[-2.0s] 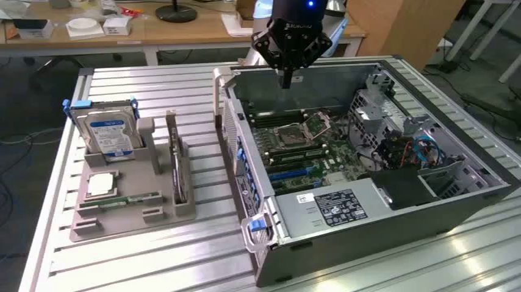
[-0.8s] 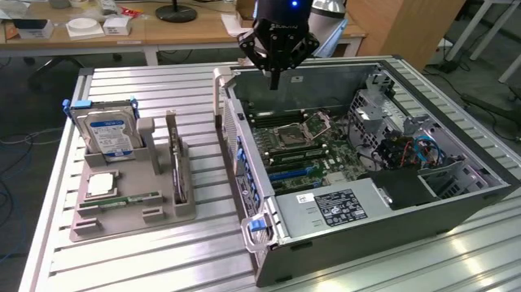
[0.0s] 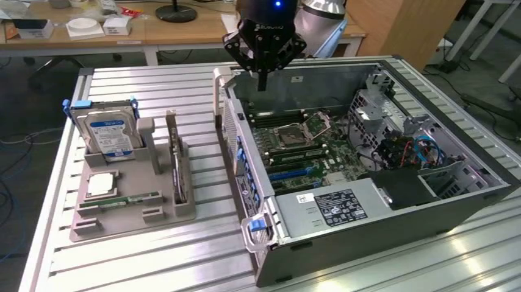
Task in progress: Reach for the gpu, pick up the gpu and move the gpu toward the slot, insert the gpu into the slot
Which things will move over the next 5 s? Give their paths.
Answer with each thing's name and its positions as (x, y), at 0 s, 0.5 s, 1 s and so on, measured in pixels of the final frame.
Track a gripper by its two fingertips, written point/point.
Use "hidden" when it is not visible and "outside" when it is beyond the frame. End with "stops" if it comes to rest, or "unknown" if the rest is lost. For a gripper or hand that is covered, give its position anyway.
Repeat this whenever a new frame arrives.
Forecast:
gripper: (258, 91)/(258, 91) (250, 92)/(250, 92) (243, 93)/(243, 93) (236, 94)/(236, 94) (229, 95)/(229, 95) (222, 96)/(221, 96) (215, 97)/(214, 97) (208, 98)/(208, 98) (200, 99)/(200, 99) (191, 100)/(191, 100) (181, 101)/(181, 101)

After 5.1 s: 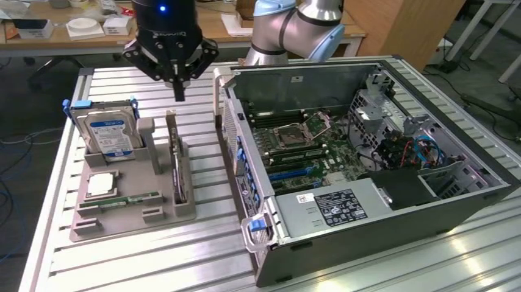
gripper: (179, 101)/(178, 101) (168, 103)/(168, 103) (159, 104)/(159, 104) (157, 104)/(157, 104) (157, 104)/(157, 104) (161, 104)/(153, 105) (168, 103)/(147, 105) (169, 103)/(141, 106) (169, 105)/(141, 108) (170, 111)/(141, 115) (171, 116)/(143, 119)

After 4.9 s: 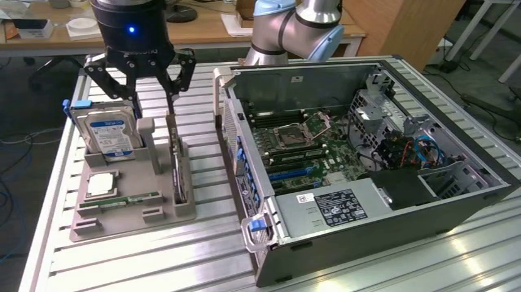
gripper: (170, 115)/(142, 119) (173, 119)/(146, 123) (176, 123)/(149, 126) (178, 126)/(151, 130) (178, 130)/(152, 134) (179, 135)/(153, 139) (179, 139)/(154, 143) (180, 143)/(155, 147) (181, 147)/(156, 151) (183, 151)/(158, 155) (184, 154)/(160, 158)

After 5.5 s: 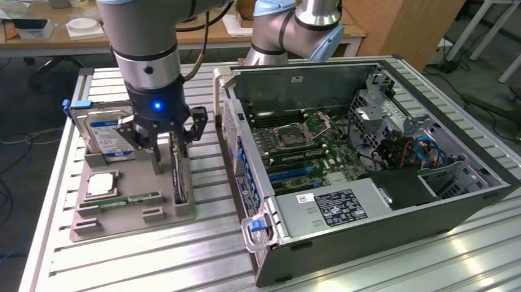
gripper: (184, 157)/(160, 161) (185, 160)/(161, 164) (186, 163)/(162, 167) (186, 166)/(163, 170) (187, 169)/(164, 173) (187, 171)/(165, 175) (187, 171)/(165, 175) (185, 172)/(166, 175) (183, 172)/(169, 175) stops

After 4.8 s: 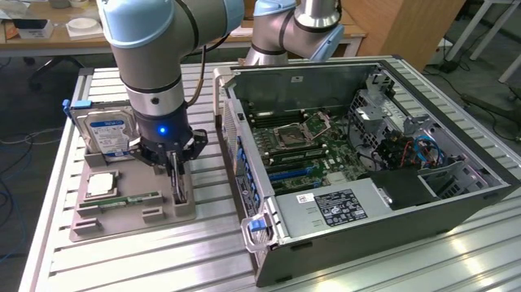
graphics card: (177, 168) (177, 168) (177, 168) (177, 168) (177, 168) (177, 168) (176, 165) (175, 161) (174, 152) (172, 144) (170, 135)
gripper: (181, 173)/(171, 175) (182, 173)/(172, 175) (183, 173)/(172, 175) (182, 173)/(173, 175) (182, 173)/(173, 174) (182, 173)/(173, 174) (182, 171)/(173, 172) (180, 164)/(171, 165) (179, 156)/(170, 157) (178, 148)/(168, 149) (176, 139)/(166, 140)

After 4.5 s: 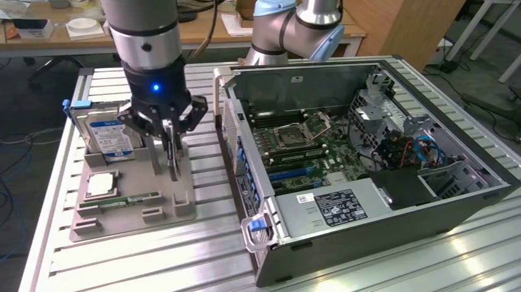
graphics card: (172, 144) (170, 135) (168, 126) (166, 117) (164, 107) (162, 98) (170, 98) (177, 97) (185, 96) (193, 95) (203, 94)
gripper: (178, 148)/(168, 149) (176, 139)/(166, 140) (175, 130)/(164, 131) (173, 120)/(162, 121) (171, 109)/(160, 110) (169, 102)/(158, 103) (169, 102)/(157, 103) (176, 101)/(164, 102) (188, 100)/(176, 101) (199, 100)/(188, 100) (209, 99)/(198, 100)

